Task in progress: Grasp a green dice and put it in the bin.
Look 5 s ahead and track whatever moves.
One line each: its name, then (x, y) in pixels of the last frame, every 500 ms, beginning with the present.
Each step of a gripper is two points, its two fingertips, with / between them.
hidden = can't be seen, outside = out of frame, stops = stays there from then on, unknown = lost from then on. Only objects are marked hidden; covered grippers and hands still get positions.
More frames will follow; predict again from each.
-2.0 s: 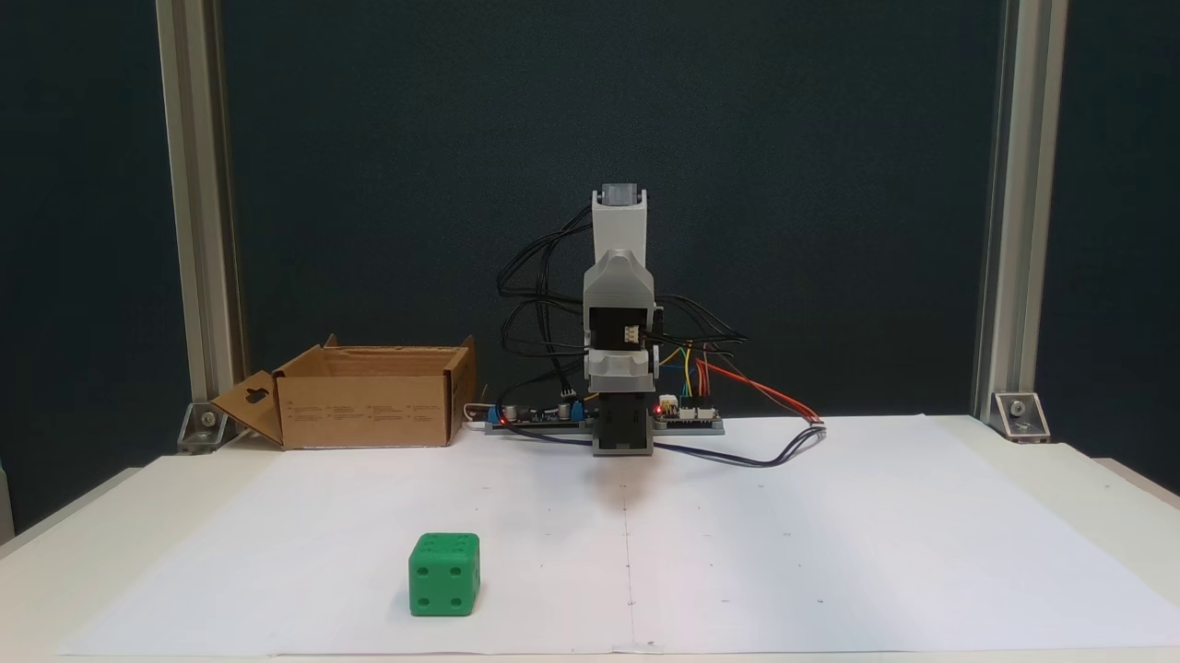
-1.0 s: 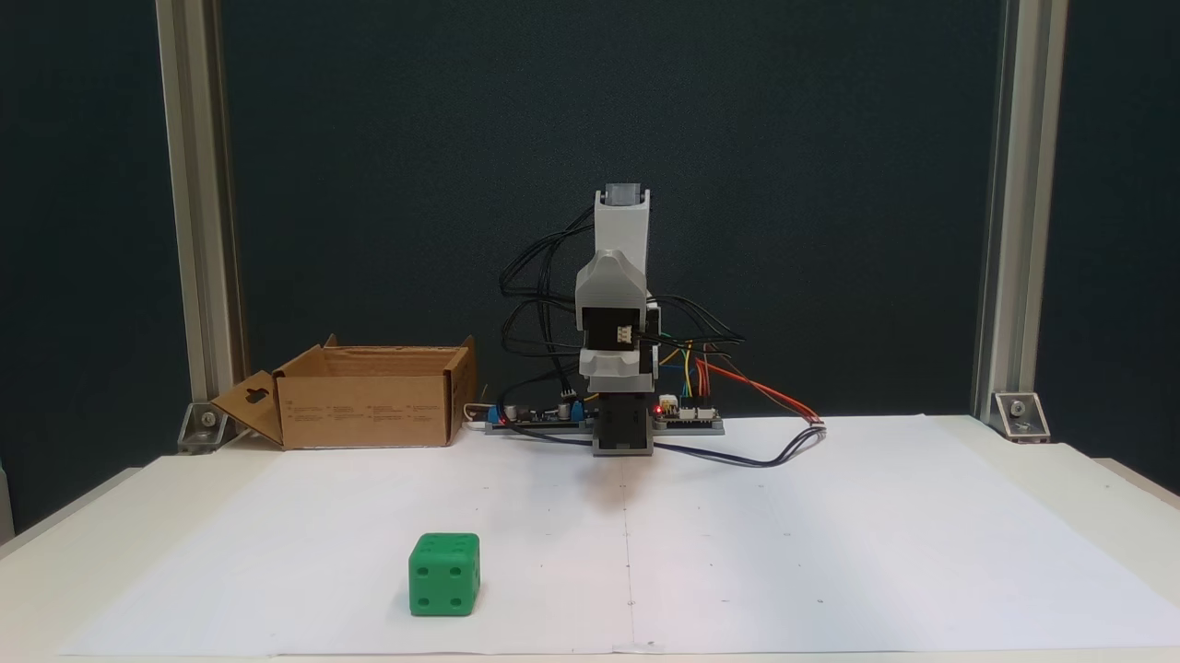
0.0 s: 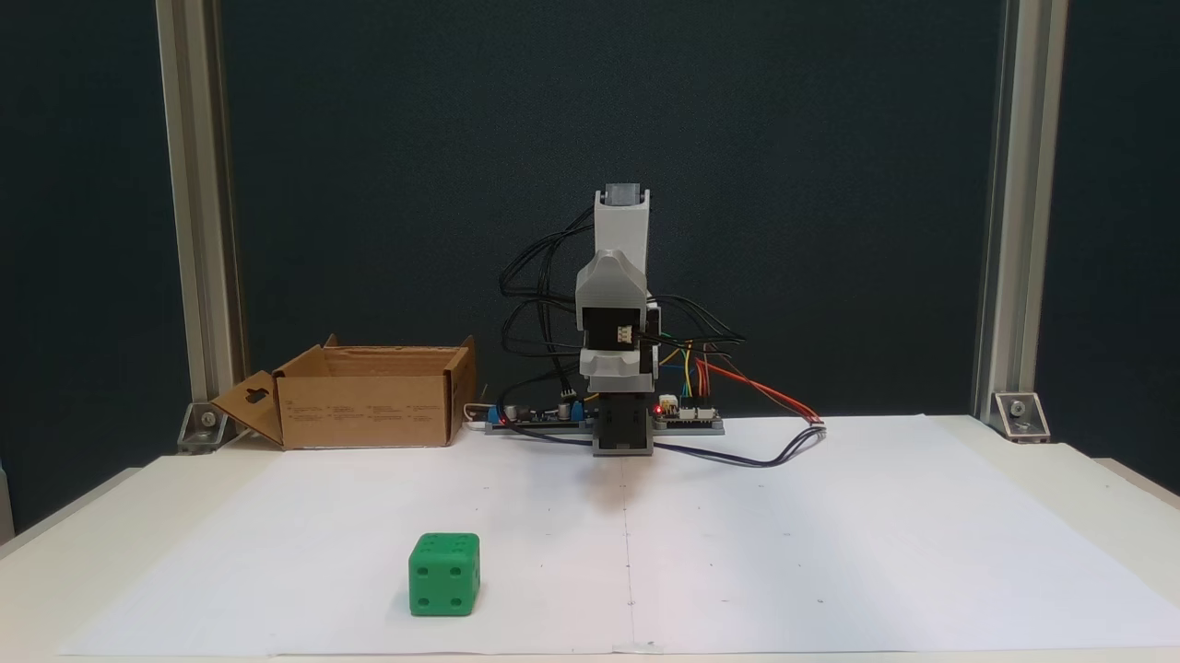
gripper: (616, 272)/(617, 351) (591, 303)/(596, 379) (581, 302)/(592, 352) (541, 373)/(570, 374) (430, 418)/(485, 415) (461, 479)/(482, 452) (445, 481)/(470, 457) (433, 510)/(459, 484) (434, 539)/(460, 506) (423, 550)/(455, 518) (420, 572)/(452, 536)

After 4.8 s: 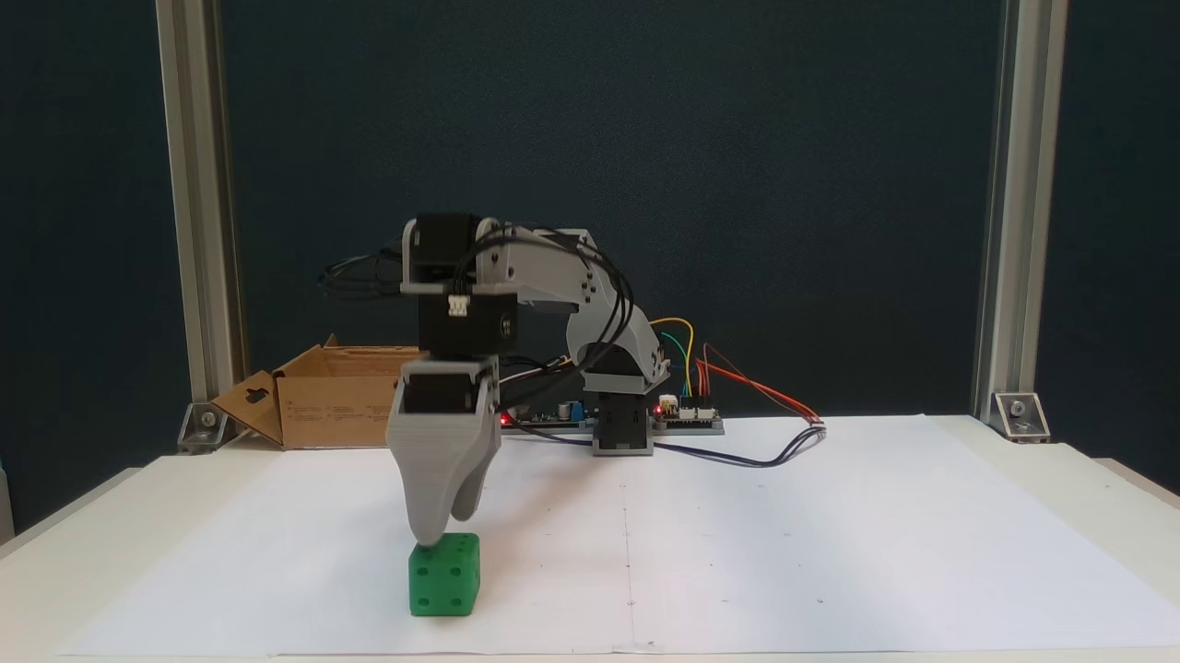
gripper: (419, 567)/(451, 533) (422, 582)/(454, 544) (422, 594)/(453, 553) (427, 605)/(454, 561) (426, 612)/(452, 567) (421, 614)/(448, 569) (423, 628)/(451, 579) (419, 627)/(448, 580) (414, 627)/(447, 580) (415, 644)/(447, 596) (415, 648)/(448, 599)

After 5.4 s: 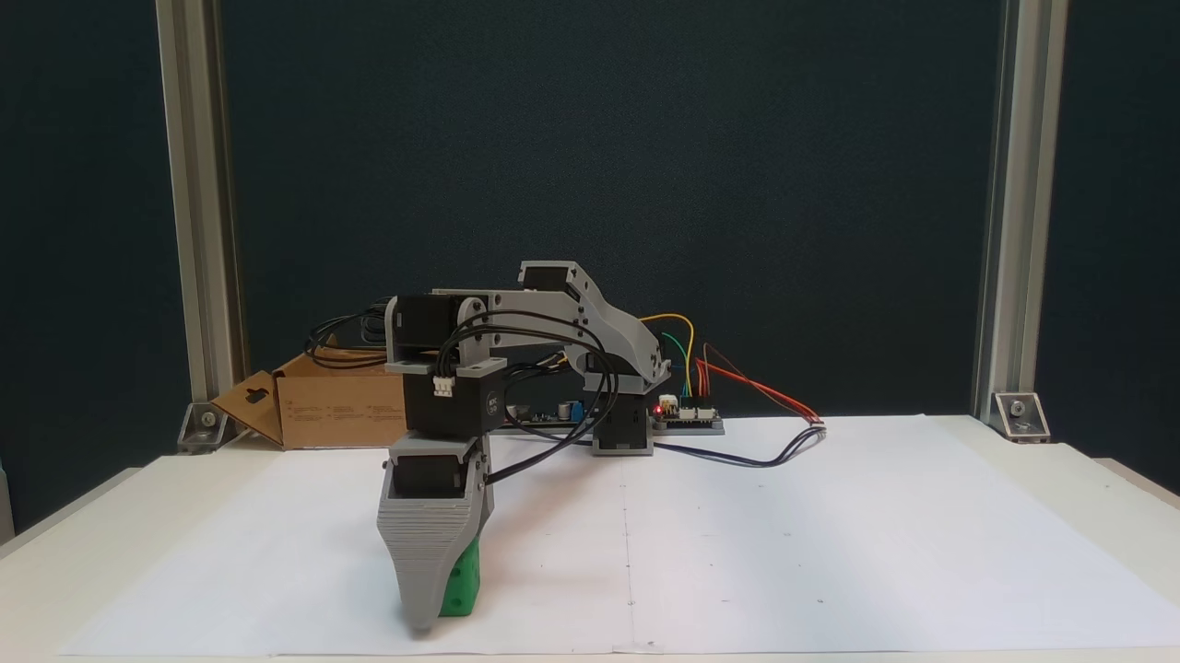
green dice: (444, 575) (444, 575) (445, 575) (447, 572) (454, 558) (476, 385) (445, 363) (414, 342) (393, 329) (407, 348) hidden
gripper: (416, 646)/(447, 600) (410, 652)/(442, 606) (410, 649)/(440, 608) (423, 636)/(440, 612) (436, 610)/(452, 586) (451, 430)/(469, 422) (339, 391)/(369, 394) (317, 342)/(348, 349) (374, 339)/(403, 343) (363, 356)/(409, 359) (267, 316)/(315, 344)

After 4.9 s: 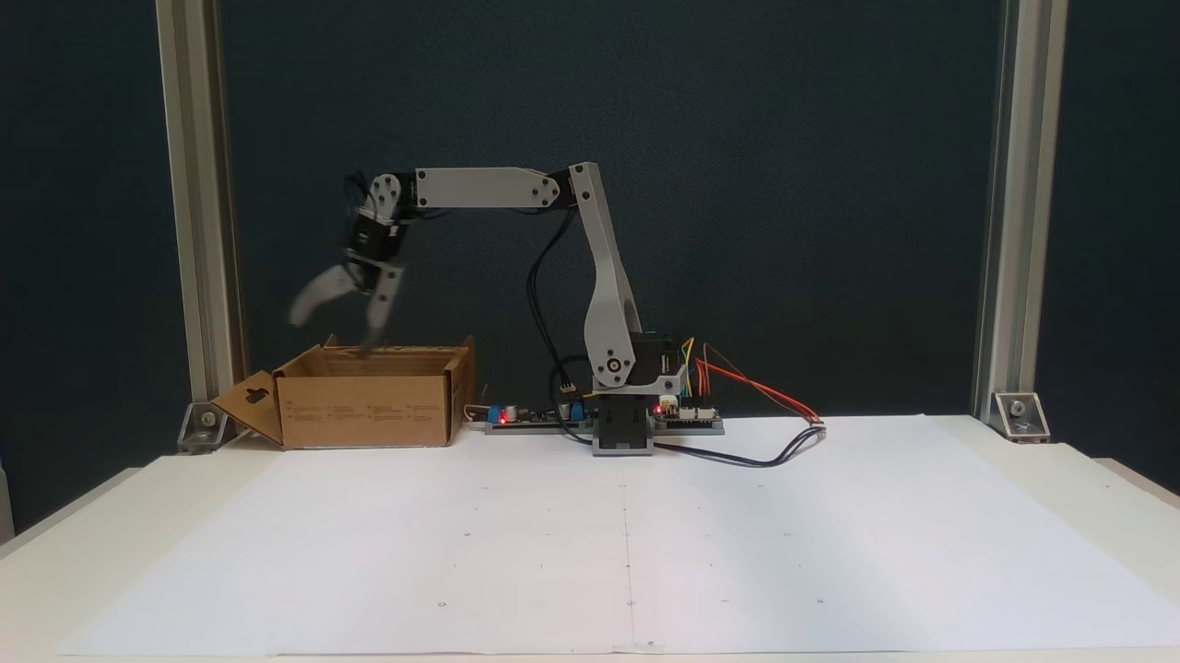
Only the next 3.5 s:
gripper: (289, 319)/(335, 343) (222, 293)/(288, 336) (509, 277)/(539, 333) (636, 269)/(638, 340) (628, 223)/(633, 310) (619, 229)/(624, 315) (620, 267)/(625, 347) (620, 261)/(625, 341)

